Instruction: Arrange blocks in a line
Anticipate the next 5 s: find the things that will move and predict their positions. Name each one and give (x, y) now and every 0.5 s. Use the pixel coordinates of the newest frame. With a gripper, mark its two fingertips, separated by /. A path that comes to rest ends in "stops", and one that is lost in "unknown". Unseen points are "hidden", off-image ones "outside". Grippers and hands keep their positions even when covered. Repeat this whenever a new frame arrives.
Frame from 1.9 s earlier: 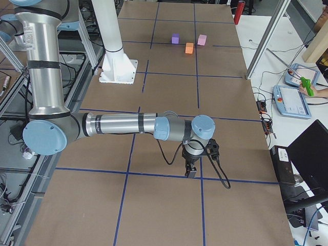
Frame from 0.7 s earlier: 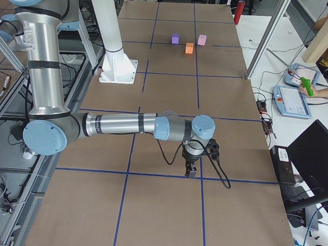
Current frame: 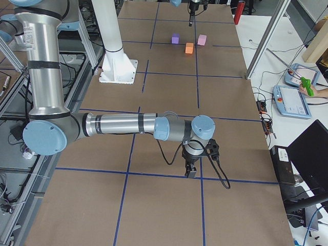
orange block: (189, 48) (189, 48) (189, 48) (189, 48) (189, 48) (189, 49) (191, 45) (193, 35) (192, 29) (191, 29) (191, 32)
robot's left gripper: (188, 24)/(188, 28) (186, 36)/(185, 41) (187, 41)/(187, 46) (188, 44)/(188, 49) (187, 46)/(187, 51) (187, 47)/(187, 52) (188, 47)/(188, 50) (190, 36)/(190, 40) (190, 27)/(190, 31) (189, 28)/(188, 31) (189, 33)/(189, 36)

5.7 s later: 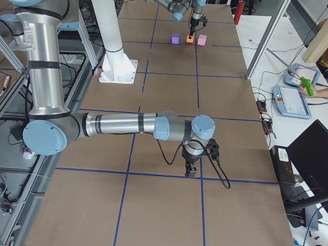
robot's left gripper: (188, 38)/(188, 41) (188, 38)/(187, 41) (188, 36)/(187, 41) (190, 33)/(189, 38) (196, 18)/(195, 23) outside/(190, 3) outside outside outside stops

